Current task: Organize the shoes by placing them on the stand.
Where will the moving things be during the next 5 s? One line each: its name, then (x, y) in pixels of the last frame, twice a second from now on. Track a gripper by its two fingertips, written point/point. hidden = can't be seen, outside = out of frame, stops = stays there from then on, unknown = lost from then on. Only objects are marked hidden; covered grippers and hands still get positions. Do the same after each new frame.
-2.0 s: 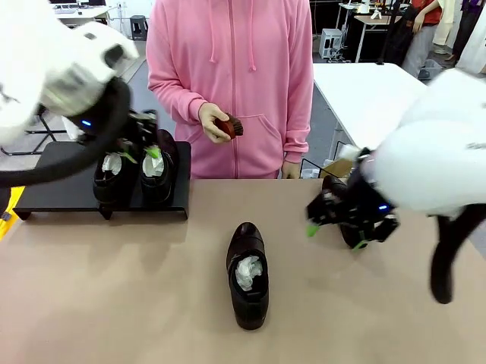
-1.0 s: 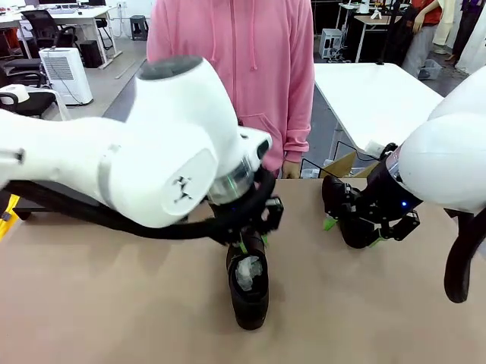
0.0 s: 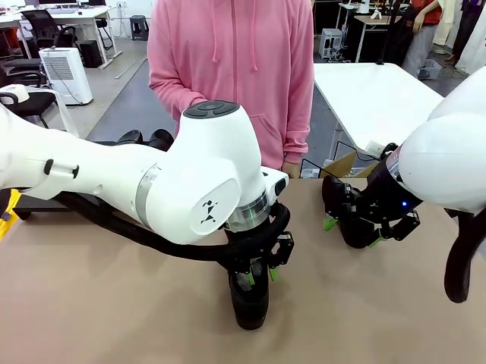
dark leather shoe: (248, 276) (248, 276) (248, 276) (248, 276) (247, 276) (247, 275) (246, 275) (214, 221) (160, 154) (53, 95) (0, 141)
robot's left gripper: (275, 276)/(256, 279) (279, 270)/(260, 272) (273, 276)/(255, 277) (277, 282)/(258, 283) (278, 287)/(260, 287) (267, 286)/(265, 286) (267, 285)/(265, 285) (244, 253)/(243, 253) (169, 145)/(168, 145) (41, 109)/(40, 109) (1, 147)/outside

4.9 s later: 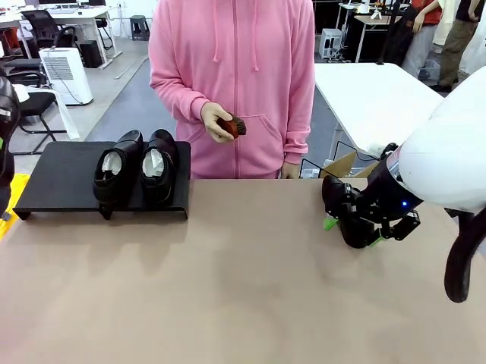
dark leather shoe: (0, 140) (1, 142) (9, 141) (25, 144) (32, 151) (34, 157) (37, 161) (41, 164) stops
robot's left gripper: outside (3, 149)/(1, 149) (5, 151)/(3, 151) (25, 159)/(23, 159) (30, 162)/(28, 162) (38, 165)/(36, 165) (42, 168)/(41, 168) (48, 169)/(43, 169) (52, 163)/(35, 162) (51, 156)/(34, 155) (53, 159)/(36, 158)

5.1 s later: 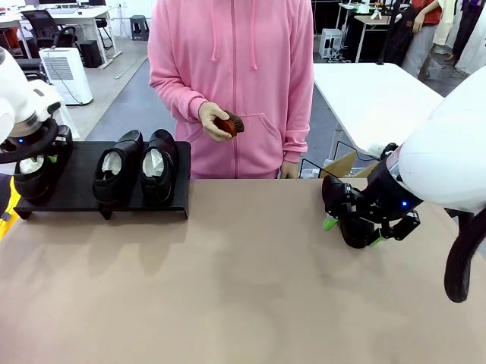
dark leather shoe: (349, 212) (349, 212) (349, 212) (349, 212) (349, 212) (349, 212) (349, 212) (349, 212) (349, 211) (350, 208) (348, 201)
robot's left gripper: (55, 159)/(37, 158) (89, 157)/(73, 158) (99, 175)/(82, 177) (93, 177)/(76, 180) stops
robot's right gripper: (367, 244)/(327, 226) (367, 244)/(327, 226) (367, 244)/(327, 226) (384, 214)/(343, 200) (359, 190)/(322, 187) (353, 193)/(319, 192) (351, 205)/(317, 204) (346, 212)/(314, 211) (342, 214)/(325, 214) (340, 213)/(338, 213) (340, 195)/(338, 195)

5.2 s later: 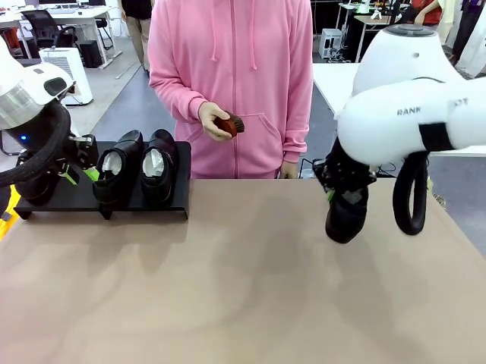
dark leather shoe: (345, 196) (295, 238) (280, 260) (276, 263) (272, 266) stops
robot's left gripper: (96, 177)/(79, 180) (96, 177)/(79, 180) (96, 177)/(79, 180) (96, 177)/(79, 180) (96, 177)/(78, 180) (96, 177)/(78, 180) (96, 177)/(78, 180) (148, 197)/(131, 198) (202, 219)/(185, 225) (240, 238)/(223, 242) (264, 255)/(246, 256)
robot's right gripper: (332, 198)/(331, 197) (282, 243)/(280, 243) (267, 264)/(265, 264) (265, 266)/(251, 263) (276, 253)/(243, 243) (281, 255)/(241, 244) (280, 255)/(240, 244) (341, 222)/(300, 205) (386, 211)/(344, 189) (376, 214)/(334, 193) (377, 214)/(335, 193)

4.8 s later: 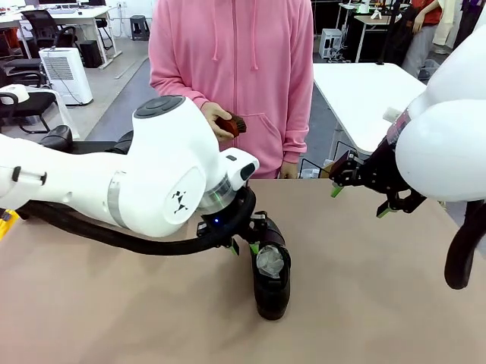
dark leather shoe: (270, 268) (270, 268) (270, 268) (272, 265) (273, 262) (243, 236) (168, 175) (97, 126) (48, 127) (33, 130) (38, 137)
robot's left gripper: (257, 249)/(239, 251) (265, 265)/(247, 266) (266, 270)/(249, 271) (262, 270)/(253, 270) (261, 271)/(260, 271) (246, 239)/(244, 239) (159, 167)/(158, 168) (51, 132)/(49, 132) outside (5, 139)/(3, 139) (7, 142)/(5, 142)

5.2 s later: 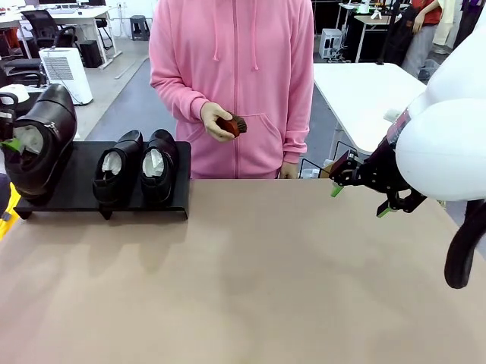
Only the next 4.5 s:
dark leather shoe: (40, 140) (55, 144) (73, 150) (80, 152) (82, 158) (81, 164) stops
robot's left gripper: (15, 146)/(14, 146) (34, 151)/(33, 151) (53, 157)/(52, 157) (63, 161)/(62, 161) (64, 165)/(63, 165) (70, 162)/(55, 164) (63, 153)/(40, 156) stops

